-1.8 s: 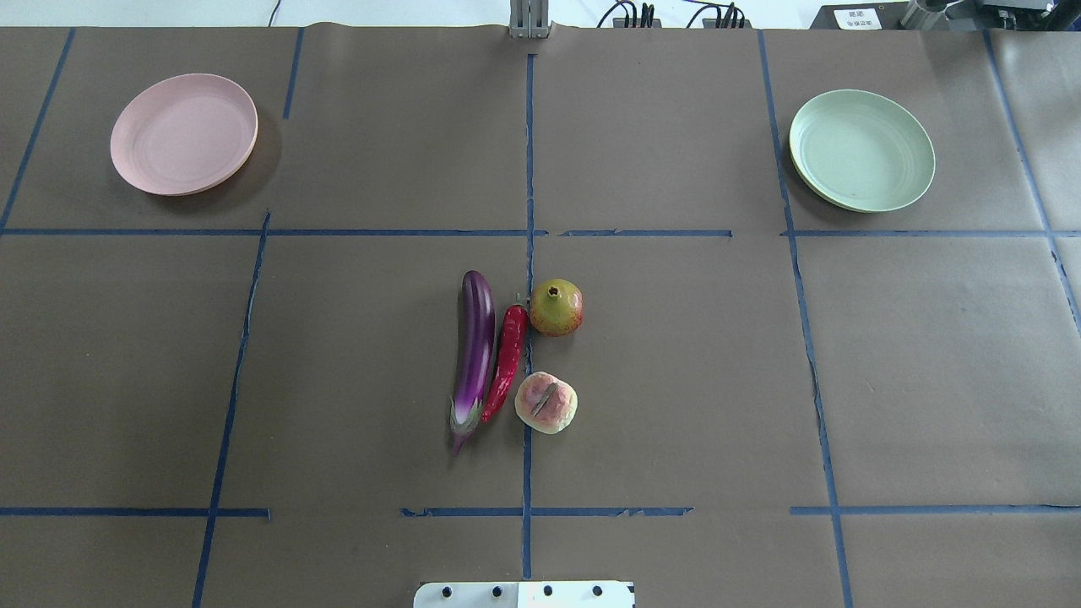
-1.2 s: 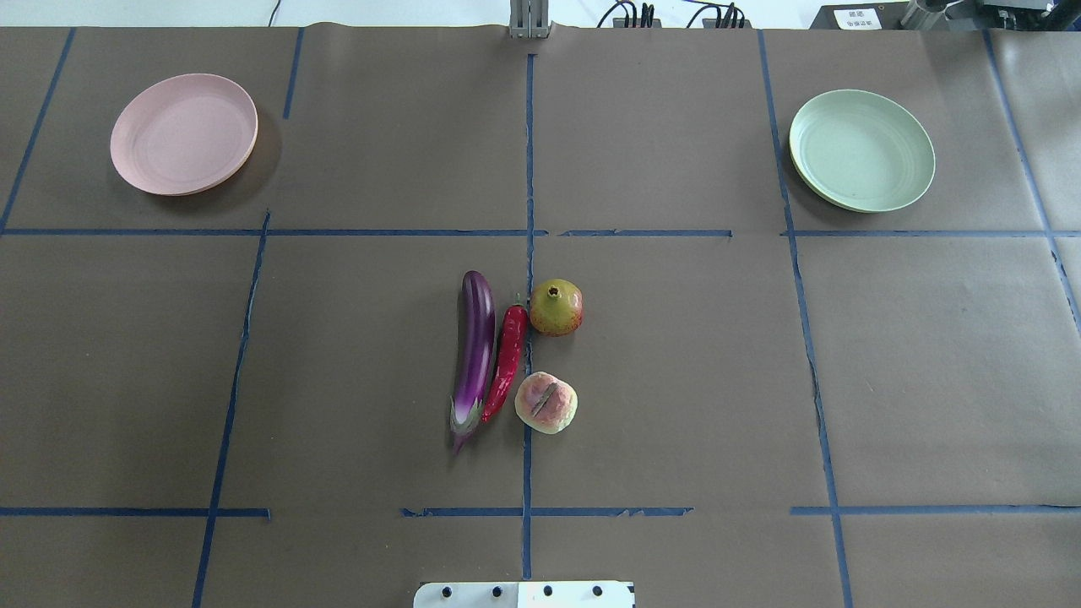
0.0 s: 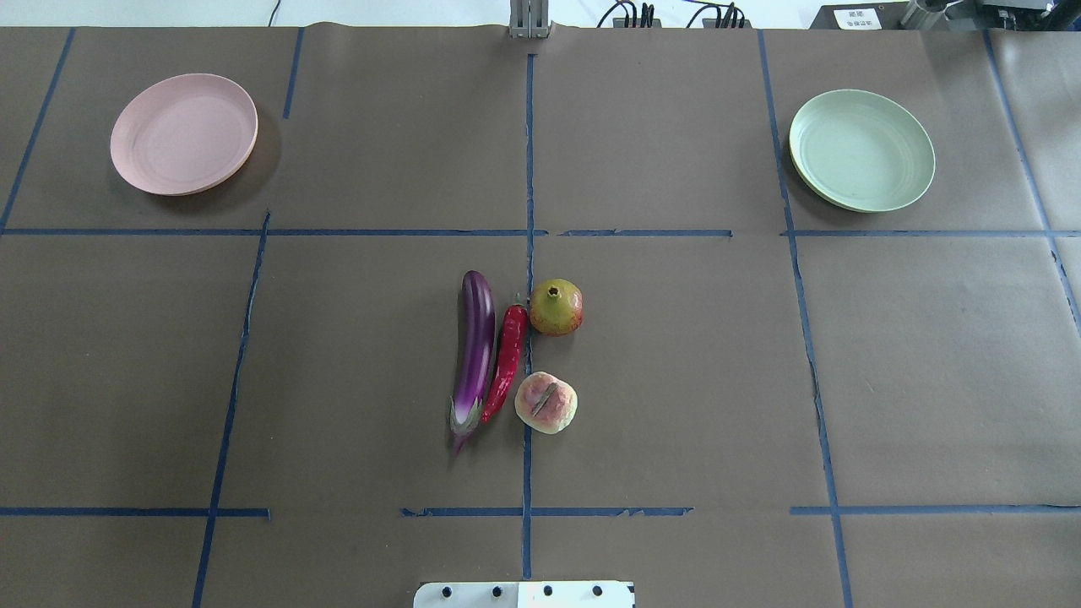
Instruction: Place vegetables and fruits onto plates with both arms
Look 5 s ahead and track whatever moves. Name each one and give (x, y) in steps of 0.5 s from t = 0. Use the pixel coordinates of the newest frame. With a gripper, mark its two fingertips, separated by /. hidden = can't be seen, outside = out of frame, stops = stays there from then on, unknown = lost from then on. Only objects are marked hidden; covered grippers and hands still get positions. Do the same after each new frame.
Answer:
green-red pomegranate: (556, 307) (556, 307) (556, 307) (556, 307) (556, 307) (556, 307) (554, 308) (568, 305) (644, 273) (795, 187) (844, 160)
robot's right gripper: outside (1072, 275)/outside (849, 252)/(918, 253) (612, 291)/(684, 300) (531, 296)/(600, 304) (531, 303)/(597, 303) (519, 301)/(580, 301) (524, 302)/(577, 303) (618, 262)/(674, 261) (763, 178)/(817, 168) (825, 147)/(876, 138)

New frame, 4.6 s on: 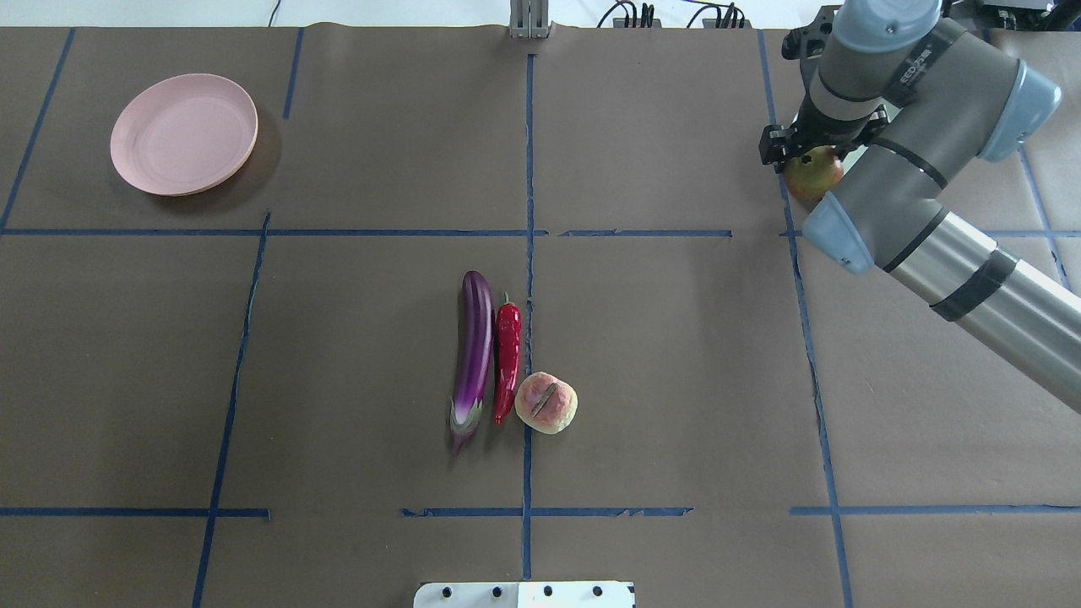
purple eggplant: (475, 356) (475, 356) (475, 356) (475, 356) (475, 356) (475, 356) (475, 356) (474, 356) (465, 342) (430, 269) (296, 140)
green-red pomegranate: (816, 176) (849, 157) (846, 159) (836, 165) (834, 165) hidden hidden hidden (834, 165) stops
robot's left gripper: outside outside outside outside (210, 265)/(271, 266) (379, 339)/(443, 342) (432, 365)/(488, 369) (446, 375)/(491, 378) (460, 380)/(485, 382) (415, 267)/(436, 265) (292, 159)/(312, 155)
robot's right gripper: (777, 170)/(831, 160) (827, 147)/(878, 138) (824, 151)/(884, 140) (820, 159)/(881, 151) (811, 182)/(871, 178) (755, 219)/(817, 219) (707, 260)/(770, 264) (681, 289)/(744, 292) (642, 339)/(706, 340) (561, 395)/(628, 397) (531, 397)/(597, 414)

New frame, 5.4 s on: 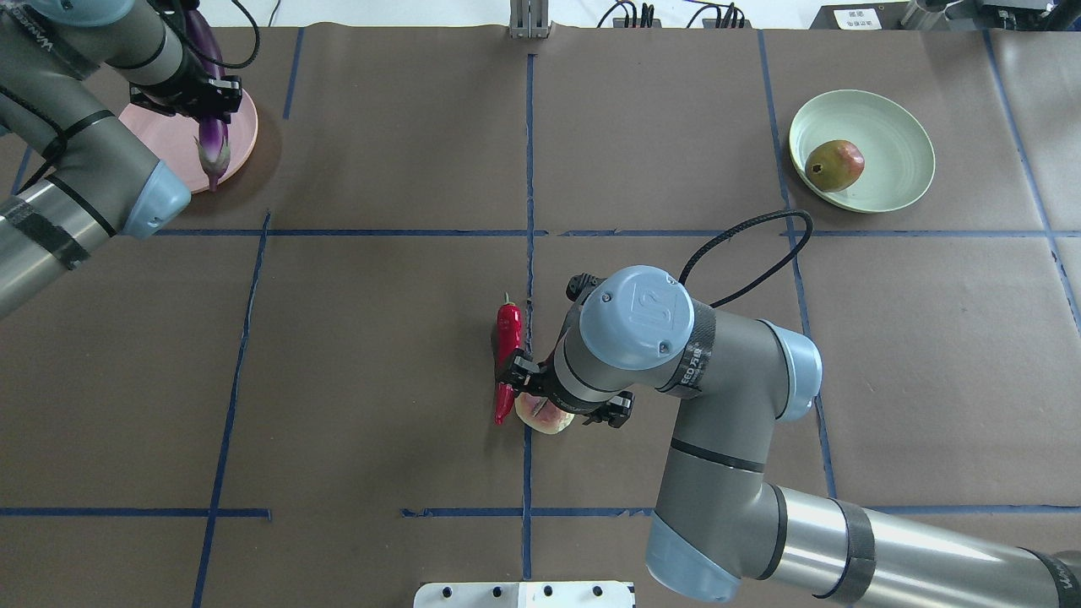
purple eggplant: (206, 96) (154, 90) (175, 108) (192, 106) stops
red chili pepper: (508, 360) (508, 360) (508, 360) (508, 360) (508, 360) (508, 360) (508, 360) (509, 360) (510, 338) (414, 243) (273, 144)
pale pink peach: (546, 402) (546, 402) (545, 402) (544, 400) (605, 280) (743, 148) (841, 104) (915, 93) (914, 118) (894, 116) (880, 110)
robot's left gripper: (208, 124)/(229, 123) (143, 115)/(166, 117) (109, 104)/(173, 109) (193, 115)/(253, 108) (334, 210)/(391, 197) (434, 287)/(493, 276) (474, 336)/(535, 335) (483, 358)/(538, 363) (504, 338)/(523, 339) (434, 234)/(453, 233) (255, 142)/(274, 141)
robot's right gripper: (520, 391)/(583, 416) (510, 381)/(572, 409) (519, 385)/(579, 412) (523, 379)/(575, 402) (576, 268)/(631, 289) (715, 130)/(771, 139) (840, 80)/(898, 78) (887, 93)/(943, 87) (883, 119)/(937, 113) (874, 119)/(936, 111) (842, 105)/(905, 103)

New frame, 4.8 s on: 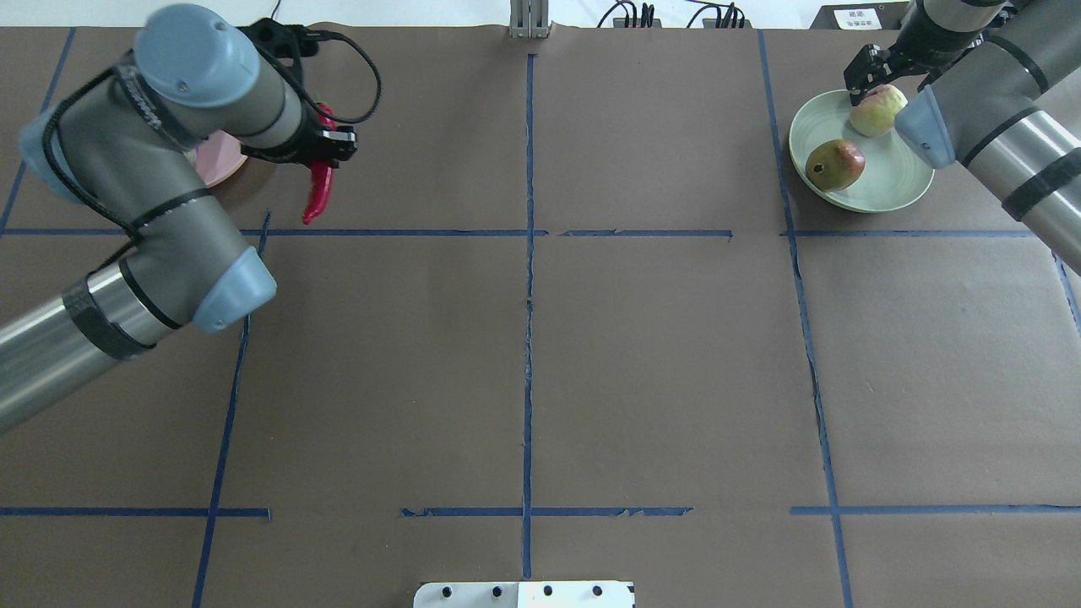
red chili pepper: (321, 162) (198, 117) (216, 139) stops
robot's left gripper: (311, 163)/(331, 163) (182, 124)/(201, 122) (182, 121)/(217, 117) (166, 118)/(226, 111) (32, 113)/(95, 120) outside outside outside outside outside outside
robot's right gripper: (853, 103)/(915, 97) (821, 138)/(884, 144) (807, 169)/(872, 179) (830, 187)/(900, 198) (949, 228)/(1025, 230) (1062, 240)/outside outside outside outside outside outside

